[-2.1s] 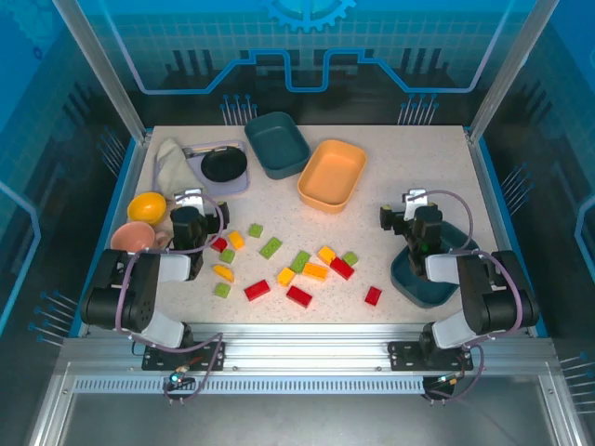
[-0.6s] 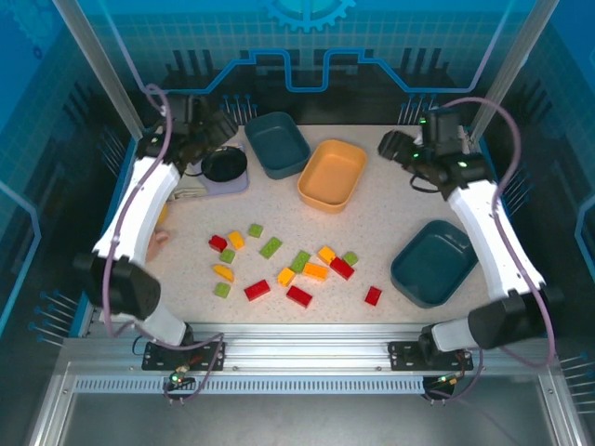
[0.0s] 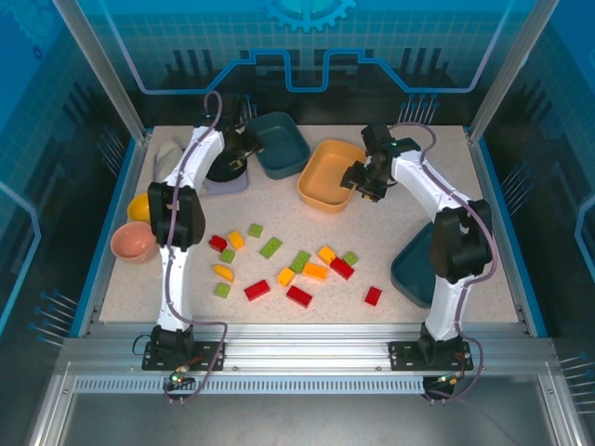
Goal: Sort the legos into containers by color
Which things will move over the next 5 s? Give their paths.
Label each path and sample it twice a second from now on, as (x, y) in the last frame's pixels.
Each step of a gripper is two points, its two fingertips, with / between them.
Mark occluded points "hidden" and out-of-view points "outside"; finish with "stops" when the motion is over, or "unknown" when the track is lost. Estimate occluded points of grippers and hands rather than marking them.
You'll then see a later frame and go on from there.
dark teal container: (277, 145) (277, 145) (283, 147) (287, 156) (285, 174) (283, 181) stops
orange container: (332, 176) (332, 176) (336, 178) (339, 181) (340, 186) stops
dark teal container: (435, 264) (435, 264) (435, 264) (435, 264) (435, 264) (435, 264) (435, 264) (435, 264) (428, 248) (414, 222) (399, 198)
robot's left gripper: (242, 163)/(258, 152) (255, 168)/(263, 162) (264, 169)/(267, 167) (265, 180)/(267, 180) (254, 203)/(256, 202) (251, 195)/(263, 194) (265, 186)/(288, 181) (297, 238)/(319, 234) (296, 234)/(320, 228) (277, 233)/(300, 224) (266, 229)/(290, 219)
robot's right gripper: (346, 188)/(362, 196) (340, 191)/(354, 197) (349, 194)/(353, 195) (368, 196)/(369, 196) (368, 199)/(370, 199) (357, 202)/(374, 205) (424, 232)/(441, 246) (446, 270)/(466, 291) (443, 280)/(447, 285) (439, 217)/(441, 217) (419, 201)/(421, 201)

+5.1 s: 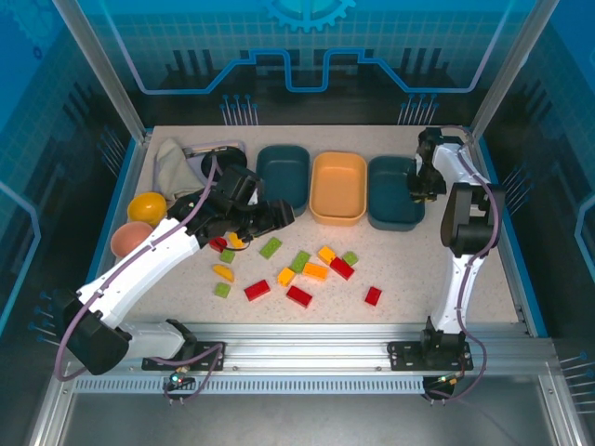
short red lego: (373, 295) (373, 295) (373, 293) (372, 288) (376, 267) (391, 198) (390, 203) stops
curved yellow lego: (223, 272) (223, 272) hidden hidden hidden (223, 272) (223, 272) (223, 272) (223, 272) (228, 261) (242, 232)
robot's left gripper: (266, 229)/(289, 219) (263, 229)/(290, 219) (255, 265)/(282, 257) (253, 267)/(279, 259) (255, 258)/(282, 248) (276, 225)/(302, 211) (266, 231)/(292, 216) (214, 263)/(236, 243) (218, 276)/(232, 260) (222, 278)/(230, 269) (220, 271)/(225, 265)
robot's right gripper: (417, 201)/(422, 201) (412, 181)/(435, 186) (373, 286)/(401, 295) (363, 293)/(380, 300) (366, 258)/(374, 262) (387, 200)/(395, 203) (384, 193)/(402, 200) (306, 214)/(327, 208) (280, 268)/(298, 257) (278, 265)/(296, 255) (278, 263)/(296, 253)

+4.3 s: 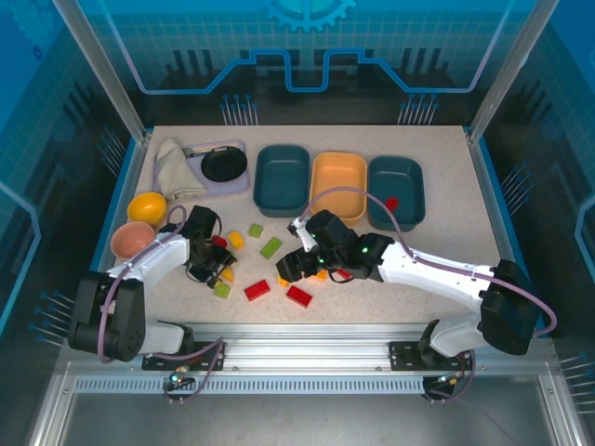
curved yellow lego: (223, 272) (236, 244) (249, 215) (267, 199) (288, 190) stops
small square green lego: (222, 290) (228, 292) (235, 294) stops
robot's left gripper: (220, 281)/(231, 268) (223, 276)/(228, 270) (235, 232)/(241, 227) (274, 189)/(280, 185) (276, 193)/(289, 186) (268, 175)/(290, 162) (241, 252)/(263, 238) (239, 256)/(261, 241) (240, 255)/(262, 240) (270, 198)/(292, 182) (272, 189)/(294, 172)
robot's right gripper: (280, 267)/(298, 257) (277, 264)/(295, 254) (296, 234)/(318, 230) (328, 202)/(349, 208) (339, 220)/(362, 227) (358, 238)/(381, 243) (349, 247)/(369, 258) (347, 252)/(362, 264) (348, 255)/(357, 262) (338, 185)/(348, 190) (331, 189)/(343, 193)

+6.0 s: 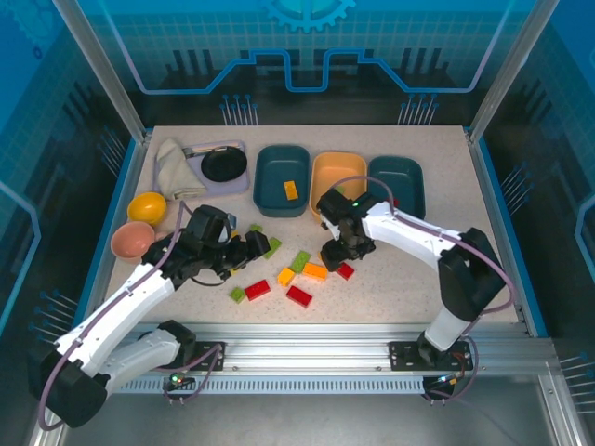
long red lego: (342, 269) (344, 269) (345, 269) (362, 250) (391, 219) (403, 210) (403, 213) (403, 213) (403, 213) (403, 213) hidden
short yellow lego: (236, 240) hidden hidden hidden (236, 240) (236, 240) (236, 240) (236, 240) (236, 240) (240, 229) (258, 189)
robot's left gripper: (245, 264)/(268, 249) (244, 264)/(267, 249) (244, 263)/(267, 248) (263, 238)/(286, 223) (303, 203)/(327, 190) (302, 205)/(326, 192) (239, 227)/(261, 210) (227, 245)/(246, 232) (230, 244)/(244, 235) (233, 241)/(240, 237) (258, 179)/(266, 175)
robot's right gripper: (334, 265)/(357, 254) (337, 276)/(353, 266) (339, 272)/(347, 267) (368, 230)/(378, 228) (401, 207)/(410, 210) (394, 207)/(410, 213) (343, 188)/(365, 190) (282, 242)/(304, 236) (279, 241)/(301, 236) (282, 238)/(303, 234) (307, 191)/(329, 196)

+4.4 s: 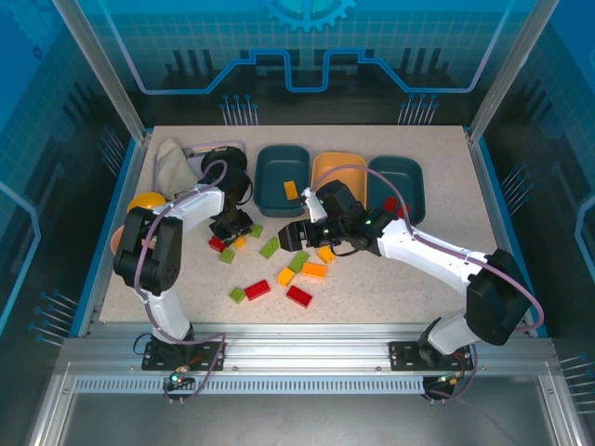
short yellow lego: (237, 240) (254, 187) (272, 196) (273, 198) (273, 198) (273, 198) (273, 198) (273, 198) hidden hidden hidden
long green lego: (299, 261) (299, 261) (299, 261) (299, 261) (299, 261) (299, 260) (299, 258) (299, 256) (311, 233) (322, 209) (321, 206)
robot's left gripper: (233, 243)/(241, 238) (249, 189)/(257, 185) (267, 199)/(278, 196) (265, 188)/(285, 181) (224, 235)/(248, 221) (212, 251)/(235, 235) (212, 252)/(235, 237) (216, 252)/(238, 237) (252, 230)/(275, 216) (278, 205)/(302, 192) (259, 211)/(286, 199)
robot's right gripper: (281, 240)/(302, 236) (304, 197)/(327, 200) (310, 188)/(333, 194) (308, 217)/(330, 219) (291, 249)/(312, 252) (293, 253)/(312, 258) (293, 257)/(307, 261) (296, 251)/(305, 253) (326, 187)/(335, 189) (319, 200)/(329, 202) (317, 184)/(336, 187)

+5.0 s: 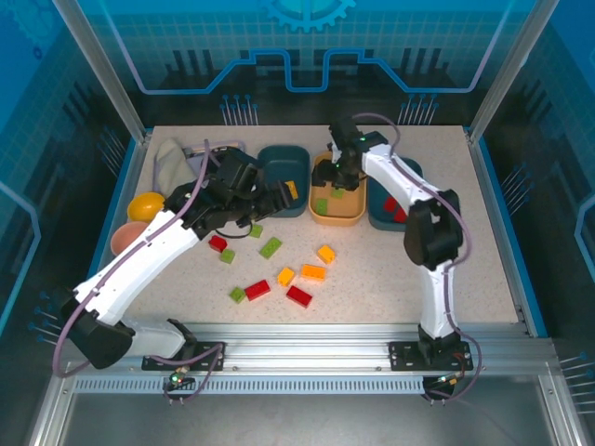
long red lego: (298, 296) (298, 296) (298, 296) hidden hidden hidden (385, 181) (383, 187) hidden (383, 188) (383, 188)
robot's left gripper: (260, 210)/(286, 198) (205, 240)/(229, 222) (216, 264)/(238, 245) (220, 275)/(239, 253) (225, 272)/(243, 251) (279, 224)/(301, 210) (317, 190)/(340, 177) (312, 194)/(336, 181) (277, 250)/(301, 234) (281, 276)/(299, 253) (280, 288)/(295, 269)
robot's right gripper: (317, 185)/(336, 188) (303, 237)/(325, 228) (298, 296)/(320, 278) (293, 307)/(309, 288) (297, 302)/(304, 294) (360, 203)/(370, 204) (378, 177)/(387, 180) (376, 180)/(393, 186) (324, 213)/(350, 207) (325, 279)/(351, 267) (324, 276)/(350, 264)

